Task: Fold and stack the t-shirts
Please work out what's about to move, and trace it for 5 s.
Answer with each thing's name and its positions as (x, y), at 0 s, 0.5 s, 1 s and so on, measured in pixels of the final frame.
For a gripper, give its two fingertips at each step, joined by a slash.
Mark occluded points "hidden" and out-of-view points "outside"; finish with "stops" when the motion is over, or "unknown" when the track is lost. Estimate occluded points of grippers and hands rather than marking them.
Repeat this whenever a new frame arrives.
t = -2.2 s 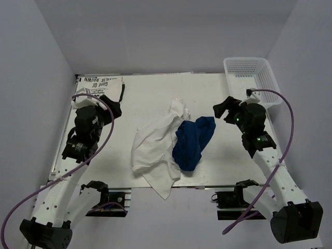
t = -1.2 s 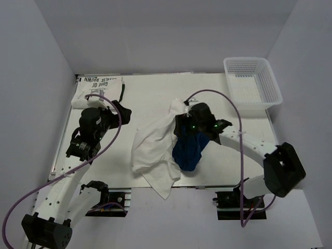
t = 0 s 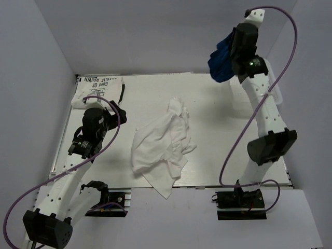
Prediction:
blue t-shirt: (226, 60) (245, 86) (246, 86) (246, 86) (246, 86) hidden hidden hidden hidden hidden hidden
plain white t-shirt: (157, 153) (157, 153) (157, 153) (157, 151) (161, 142) (203, 57) (241, 63) (249, 78) (251, 82) (252, 80) (254, 78)
robot's left gripper: (108, 117)/(124, 111) (109, 115)/(125, 109) (108, 118)/(124, 110) (108, 122)/(123, 114) (107, 123)/(122, 114) (106, 125)/(121, 115) (109, 129)/(124, 120) (111, 126)/(126, 118) (113, 120)/(128, 112) (147, 136)/(157, 135) (161, 148)/(168, 149)
robot's right gripper: (238, 40)/(240, 40) (233, 68)/(248, 71) (178, 97)/(191, 91) (155, 132)/(163, 129) (157, 104)/(157, 104) (216, 22)/(216, 22) (267, 6)/(267, 6) (267, 47)/(267, 47) (239, 62)/(255, 63) (203, 73)/(219, 69) (172, 94)/(185, 91)

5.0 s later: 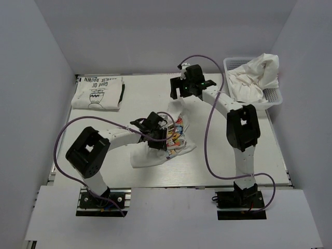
white SpongeBob print t-shirt: (164, 137) (168, 118) (173, 96) (178, 100) (177, 126) (177, 129) (177, 129) (178, 129) (170, 119) (162, 95) (167, 104)
robot's left gripper: (161, 148)/(167, 149) (154, 144)/(154, 144) (145, 106)/(145, 106) (126, 81)/(126, 81) (139, 110)/(153, 109) (126, 139)/(142, 135) (127, 167)/(141, 163) (151, 163)/(151, 163) (141, 120)/(141, 120) (87, 64)/(87, 64) (30, 62)/(30, 62)
robot's right gripper: (171, 96)/(184, 92) (174, 107)/(174, 107) (199, 62)/(199, 62) (237, 54)/(237, 54) (195, 91)/(208, 91) (200, 106)/(216, 108) (202, 139)/(217, 142) (201, 168)/(214, 169) (198, 144)/(198, 144) (233, 69)/(233, 69) (298, 61)/(298, 61)

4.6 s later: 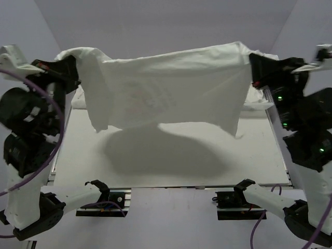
white SpongeBob print t-shirt: (166, 87) (168, 111) (171, 137) (174, 147) (174, 147) stops
robot's left gripper: (71, 55)/(71, 55) (23, 61)/(23, 61) (117, 44)/(117, 44) (129, 90)/(144, 89) (132, 101)/(148, 99) (140, 115)/(155, 115) (137, 107)/(151, 103) (122, 100)/(133, 91) (140, 91)/(153, 86) (157, 96)/(170, 97) (135, 89)/(149, 88)
robot's right gripper: (253, 53)/(253, 53) (303, 63)/(303, 63) (239, 62)/(239, 62) (206, 101)/(221, 104) (200, 114)/(214, 116) (196, 123)/(209, 126) (208, 121)/(221, 128) (217, 123)/(229, 131) (216, 127)/(230, 133) stops

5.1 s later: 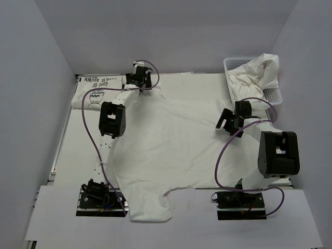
white SpongeBob print t-shirt: (176, 145) (176, 145) (176, 145) (176, 144) (176, 134) (176, 131) (176, 131) (176, 126) (176, 120) stops
robot's left gripper: (132, 87)/(146, 86) (135, 80)/(149, 79) (139, 94)/(153, 94) (137, 98)/(151, 96) (129, 88)/(142, 85) (134, 81)/(147, 78) (135, 107)/(150, 104) (135, 109)/(149, 106) (136, 98)/(150, 96) (136, 148)/(151, 144) (134, 184)/(149, 180)
robot's right gripper: (217, 127)/(231, 134) (214, 124)/(228, 128) (211, 115)/(225, 117) (203, 112)/(217, 113) (198, 97)/(212, 98) (199, 92)/(213, 93) (203, 119)/(218, 120) (203, 118)/(217, 119) (201, 107)/(215, 108) (204, 116)/(219, 118) (207, 119)/(222, 123)

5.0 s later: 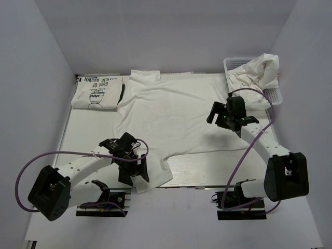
white SpongeBob print t-shirt: (175, 119) (175, 119) (175, 119) (175, 120) (175, 121) (175, 122) (175, 120) (176, 111) (178, 107) stops
robot's left gripper: (134, 185)/(149, 181) (140, 188)/(151, 185) (146, 188)/(146, 188) (147, 189)/(147, 189) (146, 189)/(146, 189) (148, 186)/(148, 186) (158, 142)/(158, 142) (141, 115)/(141, 115) (131, 100)/(143, 94) (129, 111)/(143, 104) (132, 130)/(145, 123)
robot's right gripper: (208, 119)/(222, 124) (211, 125)/(225, 130) (221, 133)/(235, 141) (226, 145)/(240, 154) (232, 148)/(232, 148) (231, 157)/(231, 157) (228, 141)/(228, 141) (228, 120)/(228, 120) (216, 101)/(229, 106) (211, 117)/(226, 119) (205, 121)/(220, 123)

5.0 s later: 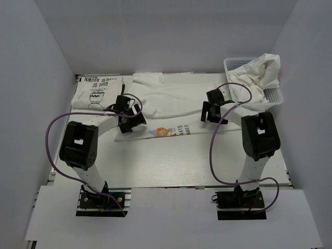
white SpongeBob print t-shirt: (178, 106) (173, 107) (172, 107) (172, 110) (173, 123) (174, 135) stops
robot's left gripper: (132, 130)/(145, 123) (126, 131)/(140, 124) (125, 131)/(139, 125) (125, 131)/(139, 125) (126, 156)/(140, 149) (129, 130)/(144, 123) (127, 128)/(139, 127) (132, 128)/(132, 128) (127, 125)/(127, 125) (124, 125)/(126, 124) (119, 107)/(134, 101)
robot's right gripper: (206, 121)/(221, 123) (215, 99)/(229, 101) (203, 97)/(217, 97) (199, 114)/(213, 114) (205, 138)/(220, 140) (205, 134)/(220, 135) (206, 134)/(221, 136) (206, 134)/(221, 136) (206, 134)/(221, 136) (207, 134)/(222, 136) (207, 122)/(222, 125)

